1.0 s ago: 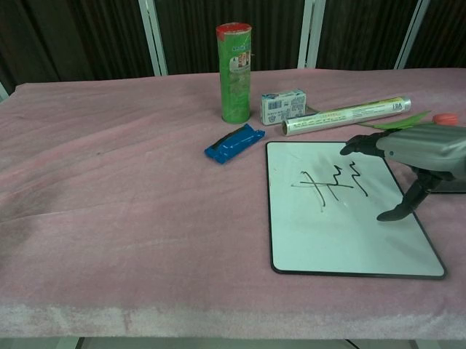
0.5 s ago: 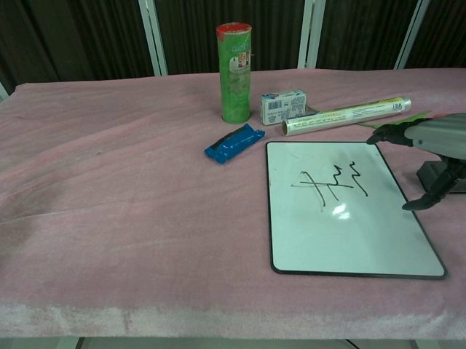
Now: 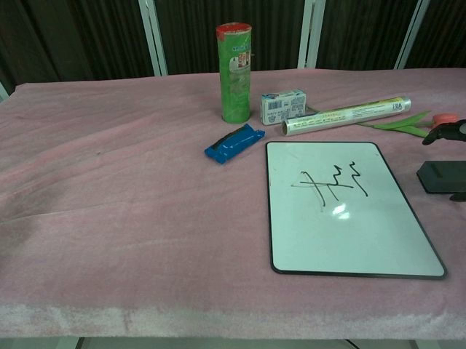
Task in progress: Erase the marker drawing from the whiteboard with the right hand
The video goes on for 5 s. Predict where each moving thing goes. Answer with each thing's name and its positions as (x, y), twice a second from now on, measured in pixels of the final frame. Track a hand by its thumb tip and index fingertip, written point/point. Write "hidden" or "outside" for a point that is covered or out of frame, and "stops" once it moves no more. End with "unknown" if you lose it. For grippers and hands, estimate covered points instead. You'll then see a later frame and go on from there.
black whiteboard eraser: (453, 177) (453, 177) (461, 181) (465, 181) (457, 159) (379, 150) (338, 165) (327, 179) (333, 203) (341, 180) (332, 172)
right robot hand: (451, 198)/(424, 143) (443, 196)/(437, 163) (443, 193)/(446, 166) (442, 192)/(449, 165) (428, 169)/(438, 143) (348, 155)/(358, 129) (310, 172)/(319, 147) (299, 189)/(307, 161) (303, 218)/(307, 185) (313, 192)/(320, 163) (304, 183)/(311, 155)

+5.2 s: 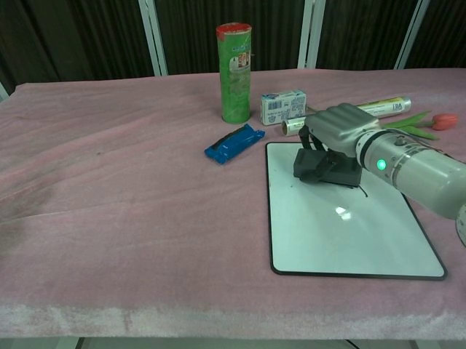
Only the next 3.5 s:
black whiteboard eraser: (328, 168) (342, 184) (368, 178) (357, 163) (360, 166) (417, 177) (450, 180) (453, 178)
right robot hand: (301, 179)/(308, 151) (313, 197)/(318, 167) (338, 189)/(344, 160) (329, 172)/(336, 145) (331, 176)/(337, 148) (382, 188)/(385, 156) (422, 190)/(428, 161) (458, 178)/(423, 126)

